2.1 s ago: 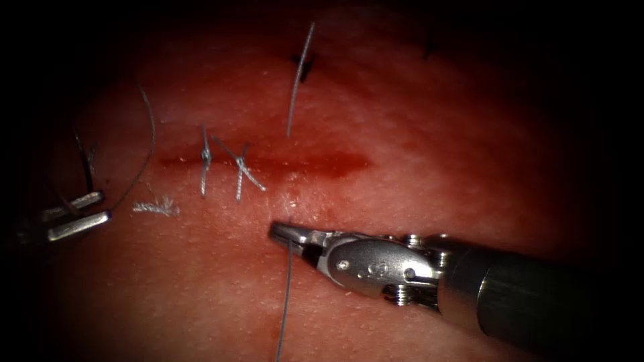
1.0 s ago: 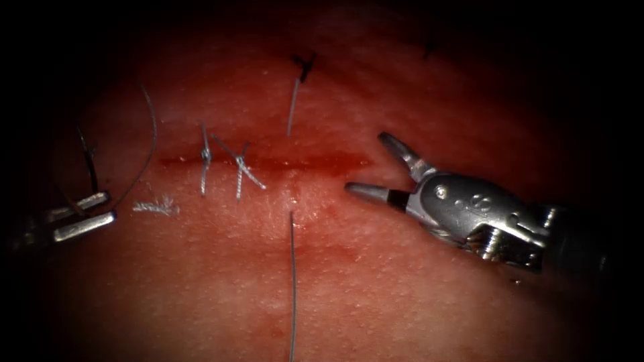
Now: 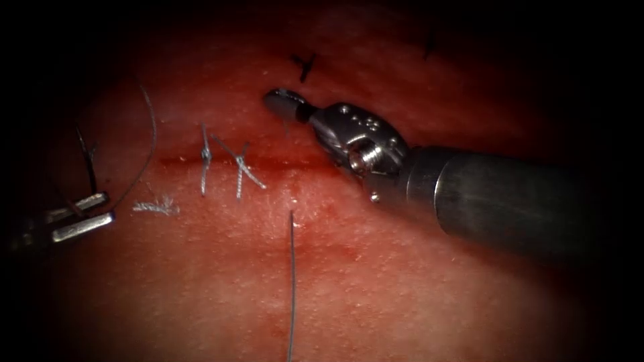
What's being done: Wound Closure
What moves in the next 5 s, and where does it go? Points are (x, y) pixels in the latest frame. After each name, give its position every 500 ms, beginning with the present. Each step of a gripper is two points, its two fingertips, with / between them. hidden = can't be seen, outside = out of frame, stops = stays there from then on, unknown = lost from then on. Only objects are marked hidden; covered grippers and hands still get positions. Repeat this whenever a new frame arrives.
grey suture thread: (294, 297) (295, 297) (296, 297) (293, 297) (292, 297) (291, 297) (290, 297) (290, 297) (281, 295) (272, 290) (264, 282)
curved suture needle: (91, 169) (86, 167) (72, 163) (85, 163) (77, 162) (70, 161) stops
left gripper: (107, 198)/(114, 216) (101, 191)/(108, 211) (82, 168)/(90, 185) (35, 161)/(88, 209) (65, 166)/(118, 261) (109, 186)/(155, 308) (209, 259)/(218, 342) (285, 316)/(267, 361) (295, 321)/(288, 347) (301, 311)/(300, 325) (300, 281)/(299, 294)
right gripper: (272, 92)/(266, 100) (280, 72)/(274, 80) (292, 66)/(282, 79) (363, 41)/(325, 77) (392, 62)/(356, 103) (414, 79)/(381, 124) (411, 84)/(377, 128) (404, 89)/(370, 133) (387, 115)/(360, 168) (363, 132)/(343, 190) (329, 135)/(314, 191)

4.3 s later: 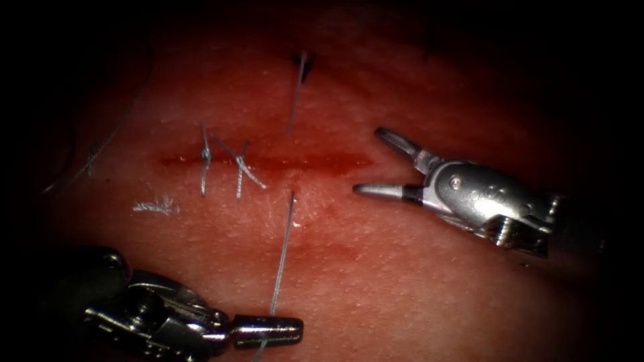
grey suture thread: (276, 294) (267, 285) (258, 276) (253, 270) (262, 274) (271, 277) (280, 284) (290, 290) (275, 275) (240, 231) (229, 187)
left gripper: (302, 324)/(301, 338) (301, 293)/(300, 307) (300, 262)/(299, 275) (297, 235)/(296, 254) (290, 221)/(287, 270) (283, 208)/(278, 287) (277, 232)/(270, 320) (277, 304)/(273, 353) (263, 309)/(264, 319) (217, 251)/(218, 265) (178, 235)/(180, 248)
right gripper: (377, 131)/(354, 189) (342, 134)/(326, 190) (308, 136)/(297, 192) (279, 141)/(274, 192) (277, 151)/(273, 187) (274, 161)/(272, 181) (283, 160)/(281, 171) (300, 151)/(298, 161) (303, 163)/(301, 173) (317, 162)/(311, 195) (368, 141)/(356, 203)

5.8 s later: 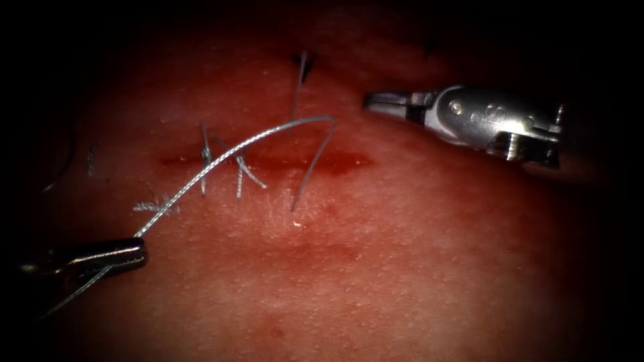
grey suture thread: (216, 163) (197, 129) (212, 141) (246, 183) (262, 220) (267, 219) (257, 164) (246, 109) (241, 87) (257, 78) (272, 58)
curved suture needle: (68, 164) (68, 164) (68, 164) (68, 164) (68, 164) (68, 162) (66, 157) (65, 153) stops
left gripper: (144, 244)/(146, 258) (168, 180)/(171, 192) (211, 177)/(215, 188) (258, 216)/(262, 227) (272, 263)/(276, 276) (284, 260)/(286, 273) (293, 181)/(293, 194) (301, 101)/(300, 114) (296, 77)/(294, 89) (314, 65)/(313, 76) (325, 46)/(324, 57)
right gripper: (366, 97)/(364, 106) (281, 130)/(280, 138) (240, 140)/(239, 149) (231, 132)/(228, 146) (234, 107)/(223, 149) (236, 102)/(221, 160) (236, 125)/(224, 182) (237, 148)/(227, 204) (240, 161)/(235, 217) (221, 166)/(218, 217) (218, 174)/(216, 225)

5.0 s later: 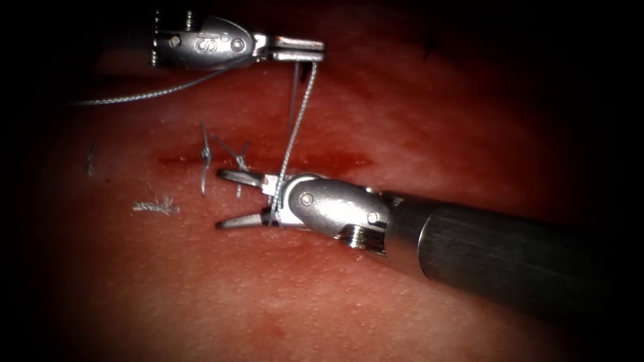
grey suture thread: (272, 58) (261, 85) (250, 126) (247, 160) (248, 199) (250, 238) (247, 193) (247, 165) (241, 153) (233, 138) (252, 75)
frayed thread scrap: (155, 207) (155, 207) (155, 207) (155, 207) hidden hidden hidden hidden hidden hidden (151, 52)
left gripper: (325, 46)/(324, 57) (302, 75)/(302, 85) (278, 116)/(278, 127) (271, 150)/(270, 161) (269, 190)/(269, 202) (268, 230)/(268, 242) (279, 183)/(279, 195) (279, 154)/(279, 166) (274, 142)/(274, 154) (261, 127)/(262, 138) (247, 30)/(248, 41)
right gripper: (218, 174)/(216, 225) (226, 170)/(224, 211) (242, 150)/(235, 193) (253, 135)/(239, 191) (268, 129)/(246, 180) (284, 123)/(253, 169) (302, 104)/(270, 144) (304, 81)/(274, 115) (293, 77)/(268, 102) (274, 95)/(264, 107) (283, 127)/(276, 135)

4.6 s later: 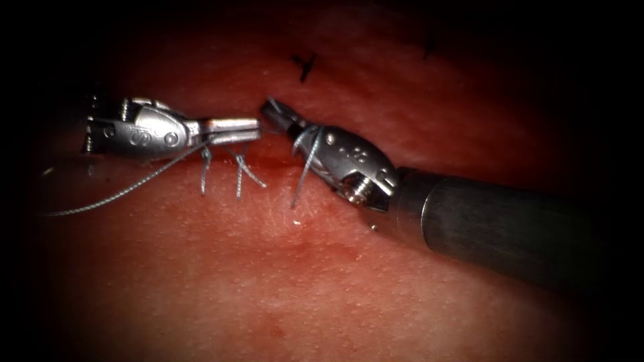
grey suture thread: (231, 135) (258, 60) (275, 70) (282, 84) (285, 97) (276, 109) (260, 122) (244, 135) (237, 153) (236, 173) (245, 164)
frayed thread scrap: hidden (151, 52) hidden hidden hidden hidden hidden (123, 210) (129, 224) (139, 246) (158, 232)
left gripper: (259, 124)/(260, 135) (245, 7)/(245, 17) outside outside outside outside outside (240, 154)/(241, 167) (243, 161)/(244, 174) (247, 172)/(248, 185) (259, 159)/(260, 171)
right gripper: (271, 99)/(264, 108) (286, 135)/(279, 142) (277, 176)/(270, 185) (284, 209)/(277, 218) (285, 225)/(278, 233) (278, 211)/(270, 219) (265, 176)/(260, 185) (253, 142)/(250, 150) (233, 114)/(230, 123) (208, 90)/(205, 100) (235, 128)/(237, 138)

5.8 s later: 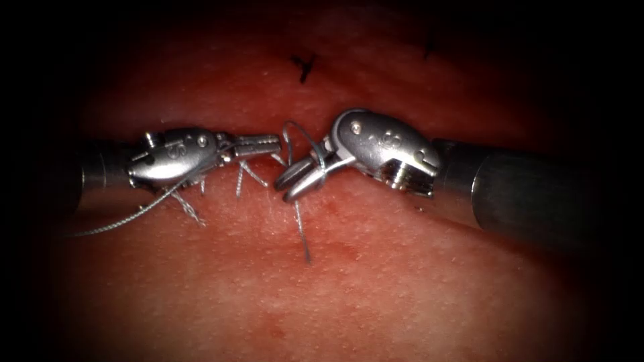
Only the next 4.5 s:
grey suture thread: (260, 149) (260, 156) (258, 164) (250, 189) (254, 247) (264, 263) (269, 274) (267, 272) (253, 254) (227, 216)
curved suture needle: (74, 149) (74, 149) (74, 149) (74, 150) (76, 160) (86, 179) (93, 191) (95, 192) (95, 192) hidden
frayed thread scrap: (188, 208) (188, 211) (186, 214) (179, 219) hidden hidden (178, 248) stops
left gripper: (279, 139)/(280, 150) (278, 145)/(279, 155) (275, 152)/(276, 163) (264, 178)/(265, 189) (259, 242)/(259, 252) outside outside outside outside (301, 190)/(301, 206)
right gripper: (277, 187)/(287, 199) (272, 200)/(304, 223) (271, 216)/(313, 242) (286, 234)/(295, 239) (285, 213)/(294, 218) (286, 185)/(294, 190) (285, 154)/(292, 160) (280, 127)/(285, 136) (285, 120)/(285, 140) (306, 128)/(296, 172)

